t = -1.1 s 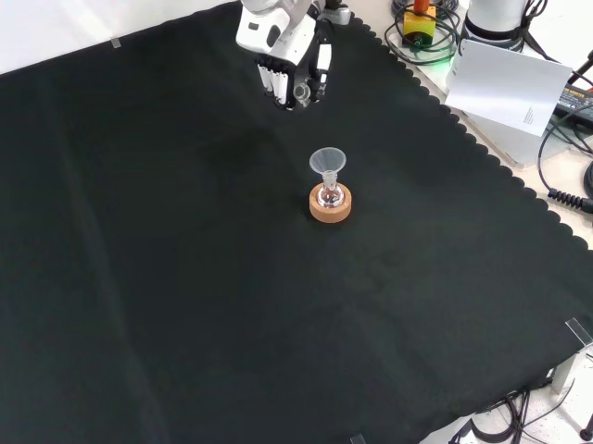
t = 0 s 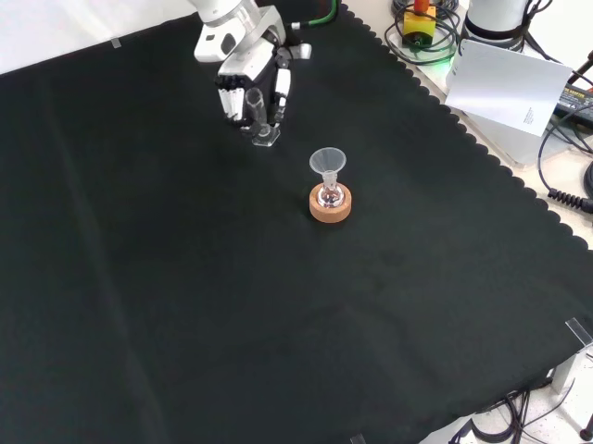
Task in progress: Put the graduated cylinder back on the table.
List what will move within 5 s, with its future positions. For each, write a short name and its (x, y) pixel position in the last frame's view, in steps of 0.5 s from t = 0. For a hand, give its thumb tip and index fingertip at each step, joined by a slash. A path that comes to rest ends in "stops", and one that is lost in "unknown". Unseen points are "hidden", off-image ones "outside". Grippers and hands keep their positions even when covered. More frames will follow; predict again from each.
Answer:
clear graduated cylinder: (260, 119) (251, 134) (243, 148) (236, 157) (235, 160) stops
white robot hand: (274, 124)/(254, 130) (265, 141)/(245, 146) (256, 157)/(237, 162) (249, 169)/(231, 172) (248, 172)/(229, 175) (246, 175)/(227, 177) (246, 176)/(227, 178) (246, 177)/(226, 179) (249, 177)/(223, 180) (255, 172)/(209, 179) (256, 157)/(193, 164)

